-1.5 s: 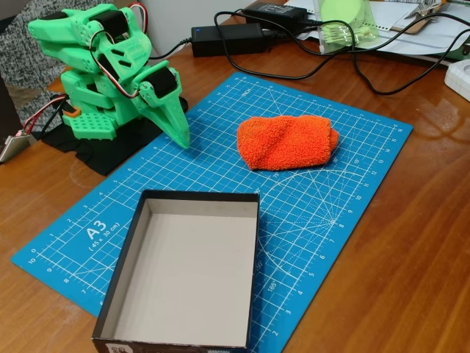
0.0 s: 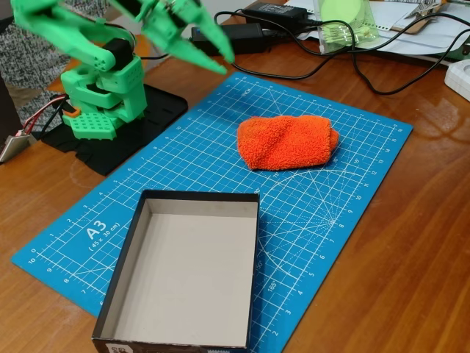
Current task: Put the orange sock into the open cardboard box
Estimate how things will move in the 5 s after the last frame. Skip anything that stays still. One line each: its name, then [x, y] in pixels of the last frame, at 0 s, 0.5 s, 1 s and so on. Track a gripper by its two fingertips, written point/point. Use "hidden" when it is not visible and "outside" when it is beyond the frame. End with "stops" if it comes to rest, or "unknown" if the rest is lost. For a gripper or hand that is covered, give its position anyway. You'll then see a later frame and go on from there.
orange sock: [286, 142] [286, 142] [290, 143] [305, 149] [284, 166] [239, 191] [194, 217] [199, 231] [204, 246] [209, 260] [208, 259]
open cardboard box: [187, 274] [187, 274] [187, 274] [187, 274] [185, 275] [182, 277] stops
gripper: [230, 72]/[235, 67] [271, 110]/[301, 86] [268, 144]/[286, 118] [298, 166]/[305, 155] [346, 124]/[348, 122] [265, 186]/[269, 186] [190, 219]/[193, 221] [181, 236]/[185, 236] [181, 260]/[185, 261] [192, 258]/[219, 265] [184, 242]/[224, 249]

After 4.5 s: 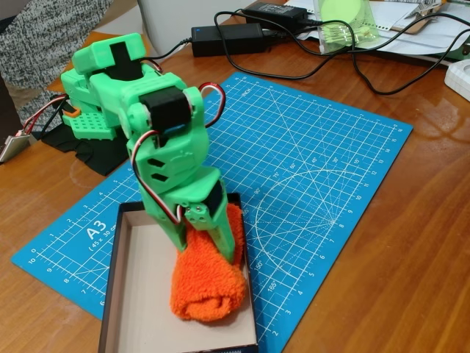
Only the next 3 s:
gripper: [192, 258]/[219, 265] [184, 242]/[224, 249] [180, 129]/[210, 120] [207, 11]/[217, 2] [202, 106]/[206, 104] [191, 142]/[193, 142] [186, 136]/[188, 136]

